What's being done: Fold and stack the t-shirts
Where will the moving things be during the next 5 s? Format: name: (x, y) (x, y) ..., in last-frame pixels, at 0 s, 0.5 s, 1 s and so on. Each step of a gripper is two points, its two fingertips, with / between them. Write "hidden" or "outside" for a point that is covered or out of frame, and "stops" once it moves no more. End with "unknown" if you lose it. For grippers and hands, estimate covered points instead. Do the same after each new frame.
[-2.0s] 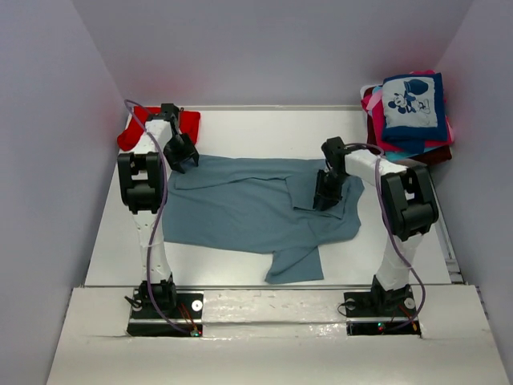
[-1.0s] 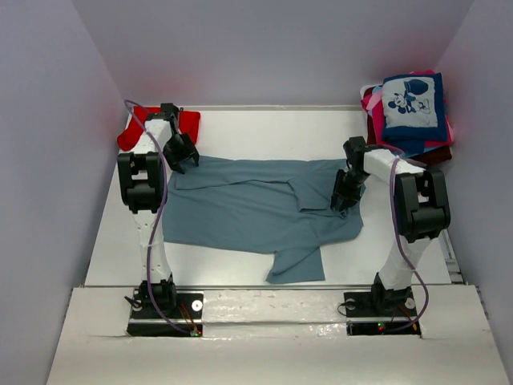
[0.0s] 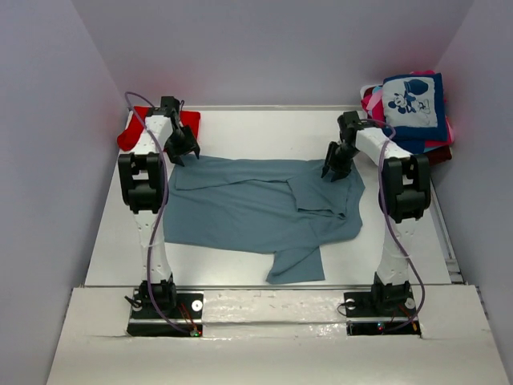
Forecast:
blue-gray t-shirt: (265, 209) (265, 209) (264, 202) (263, 194) stops
robot's left gripper: (184, 165)/(198, 158) (187, 167)/(201, 161) (185, 162)/(199, 155) (185, 155)/(199, 146) (187, 147)/(205, 138) (185, 202)/(203, 193) (185, 198)/(204, 189) stops
robot's right gripper: (323, 177)/(332, 180) (322, 172)/(332, 176) (319, 160)/(331, 166) (317, 148)/(333, 156) (323, 145)/(342, 154) (326, 227)/(347, 235) (321, 249)/(339, 259) (313, 255)/(327, 265) (318, 251)/(325, 256) (322, 253)/(326, 256) (320, 252)/(332, 260)

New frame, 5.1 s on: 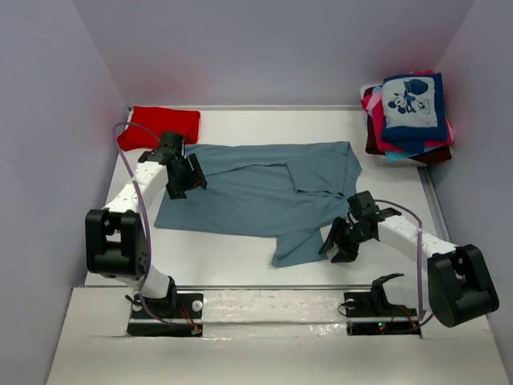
robot's right gripper: (320, 252)/(331, 260) (318, 254)/(324, 258) (323, 255)/(323, 255) (328, 253)/(328, 253) (335, 261)/(335, 261) (342, 271)/(342, 271) (344, 273)/(344, 273) (342, 272)/(342, 272) (336, 255)/(336, 255) (325, 222)/(325, 222) (317, 186)/(317, 186)

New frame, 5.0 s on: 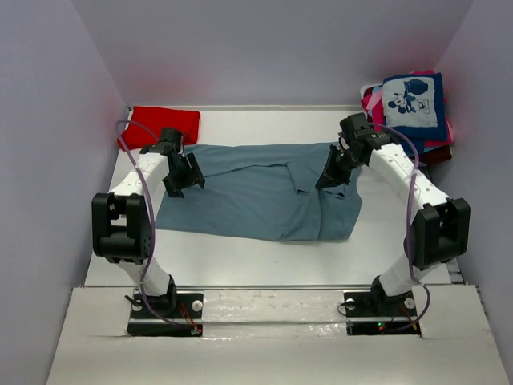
blue-gray t-shirt: (262, 191) (262, 191) (262, 191) (262, 191) (262, 191) (262, 191) (260, 192) (261, 192) (263, 187) (266, 181) (267, 179)
robot's left gripper: (184, 195)/(202, 187) (173, 215)/(190, 203) (163, 220)/(180, 207) (154, 227)/(171, 214) (153, 236)/(169, 223) (162, 229)/(166, 225) (164, 226)/(164, 226) (164, 216)/(164, 216) (167, 199)/(167, 199) (170, 184)/(170, 184) (178, 170)/(178, 170)
robot's right gripper: (317, 186)/(317, 186) (316, 186)/(316, 186) (316, 186)/(316, 186) (317, 188)/(317, 188) (316, 188)/(316, 188) (316, 188)/(316, 188) (317, 188)/(317, 188) (324, 190)/(324, 190) (332, 184)/(332, 184) (340, 170)/(340, 170) (341, 159)/(341, 159)

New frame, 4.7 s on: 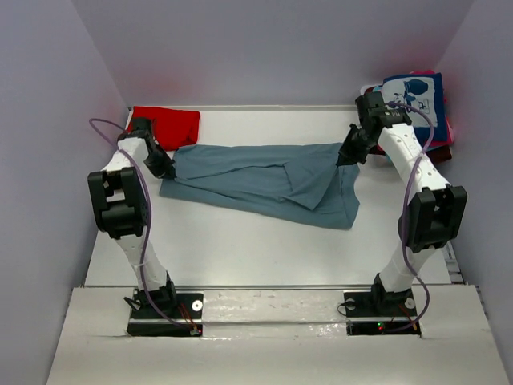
robot's left gripper: (174, 177)/(174, 177) (178, 169)/(178, 169) (178, 168)/(178, 168) (178, 164)/(178, 164) (178, 165)/(180, 163) (170, 171)/(185, 160) (178, 167)/(195, 156) (199, 172)/(217, 165) (202, 176)/(220, 168) stops
robot's right gripper: (340, 164)/(340, 164) (344, 157)/(344, 157) (351, 155)/(351, 155) (349, 151)/(349, 151) (348, 152)/(348, 152) (346, 153)/(346, 153) (339, 157)/(345, 162) (330, 166)/(344, 175) (306, 182)/(316, 187) (308, 187)/(318, 191) (309, 189)/(316, 192)

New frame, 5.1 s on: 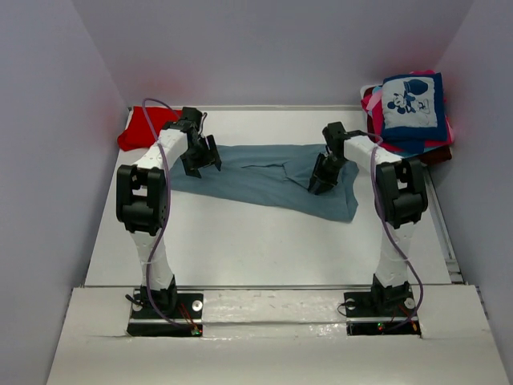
robot's left gripper: (202, 176)/(220, 169) (201, 176)/(219, 169) (201, 179)/(219, 172) (201, 179)/(219, 172) (200, 180)/(219, 173) (199, 180)/(218, 174) (197, 161)/(215, 156) (195, 168)/(212, 164) (193, 171)/(211, 166) (192, 180)/(209, 175) (190, 191)/(208, 185)
robot's right gripper: (309, 190)/(315, 193) (311, 184)/(312, 184) (308, 163)/(308, 163) (303, 155)/(304, 156) (300, 155)/(301, 155) (300, 165)/(309, 169) (310, 178)/(319, 182) (312, 194)/(320, 198) (314, 211)/(322, 216) (317, 208)/(325, 213) (321, 202)/(329, 208)

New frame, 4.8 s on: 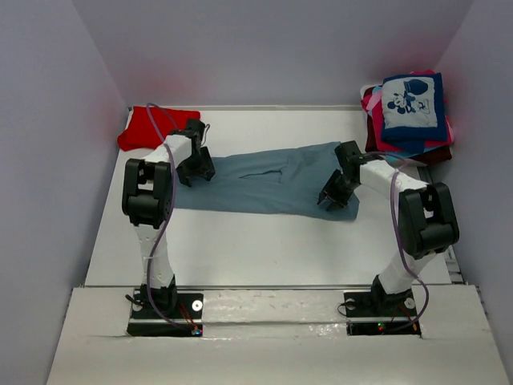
blue-gray t-shirt: (267, 184) (267, 188) (264, 190) (260, 188) (257, 186) (256, 186) (256, 186) (257, 187) (261, 191) (265, 194) (271, 197)
robot's left gripper: (190, 186)/(208, 181) (190, 198)/(209, 193) (189, 212)/(208, 206) (196, 216)/(215, 211) (201, 227)/(221, 224) (206, 226)/(226, 223) (179, 212)/(200, 207) (180, 233)/(200, 229) (199, 244)/(217, 242) (222, 252)/(240, 254) (249, 261)/(266, 265)
robot's right gripper: (319, 203)/(326, 209) (326, 204)/(333, 210) (329, 195)/(336, 200) (322, 177)/(329, 180) (314, 169)/(322, 172) (313, 167)/(320, 170) (313, 167)/(321, 170) (314, 167)/(322, 170) (313, 162)/(321, 164) (306, 157)/(317, 161) (297, 146)/(312, 153)

